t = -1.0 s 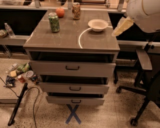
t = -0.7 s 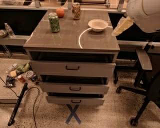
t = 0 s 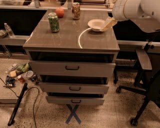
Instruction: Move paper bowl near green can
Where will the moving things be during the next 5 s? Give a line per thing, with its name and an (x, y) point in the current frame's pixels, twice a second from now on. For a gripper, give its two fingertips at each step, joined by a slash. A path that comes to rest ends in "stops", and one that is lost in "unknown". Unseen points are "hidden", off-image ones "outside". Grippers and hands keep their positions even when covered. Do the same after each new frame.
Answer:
white paper bowl: (98, 25) (98, 25) (98, 25) (97, 24) (94, 23) (91, 23) (82, 22) (72, 23) (62, 25) (58, 28) (58, 35)
robot gripper: (100, 30)/(112, 0) (100, 30)/(109, 3) (99, 30)/(105, 5) (97, 30)/(101, 8) (94, 28)/(97, 13) (91, 26)/(93, 19) (85, 26)/(85, 21) (77, 27)/(76, 23) (68, 30)/(68, 25) (65, 31)/(63, 24) (66, 37)/(58, 22)

